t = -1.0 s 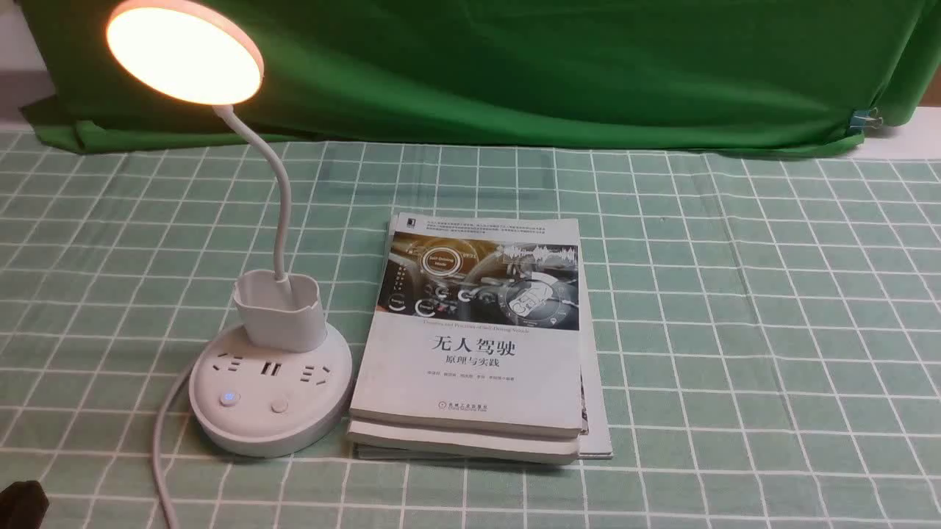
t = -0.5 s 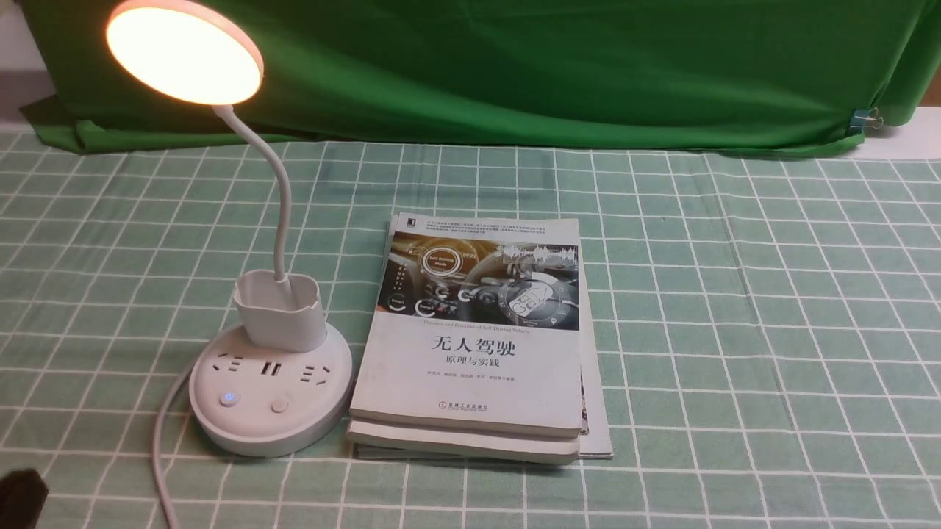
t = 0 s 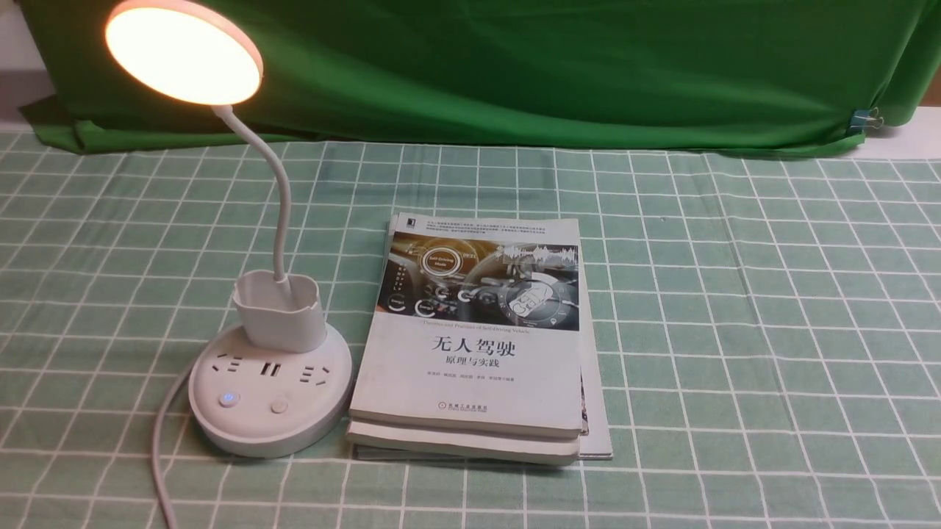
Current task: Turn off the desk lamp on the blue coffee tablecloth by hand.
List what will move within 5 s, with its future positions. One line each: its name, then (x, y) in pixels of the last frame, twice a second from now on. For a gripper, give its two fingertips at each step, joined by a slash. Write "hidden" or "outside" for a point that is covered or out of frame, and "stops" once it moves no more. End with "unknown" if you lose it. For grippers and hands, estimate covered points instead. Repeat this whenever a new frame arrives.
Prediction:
robot's left gripper: outside (141, 476)/(143, 476) (246, 411)/(246, 411) (287, 379)/(288, 379) (298, 383)/(299, 384) (298, 402)/(299, 402) (293, 368)/(293, 368) (299, 393)/(300, 393) (295, 367)/(296, 368) (294, 386)/(295, 386) (230, 293)/(231, 293)

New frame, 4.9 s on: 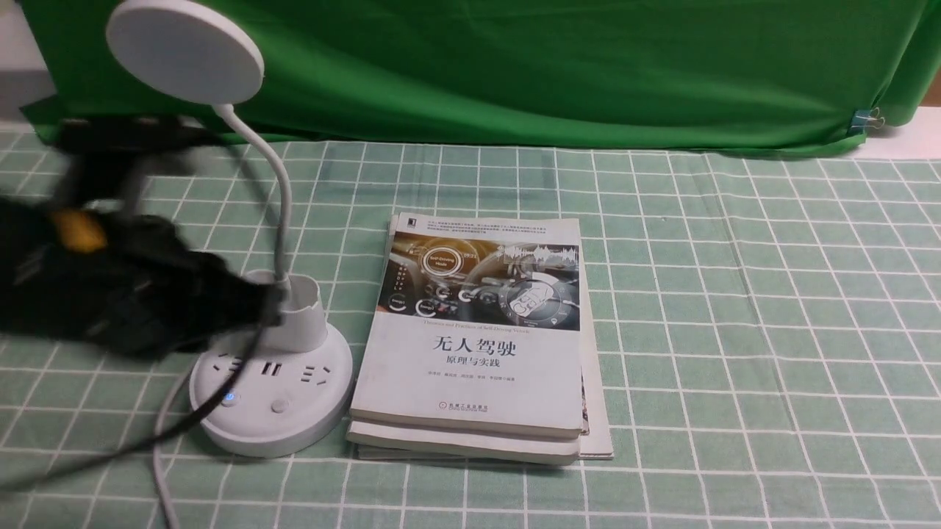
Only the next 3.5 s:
robot's left gripper: (258, 303)/(260, 303) (141, 395)/(142, 395) (143, 434)/(144, 434) (130, 437)/(131, 437) (30, 470)/(32, 470) (37, 480)/(38, 480) stops

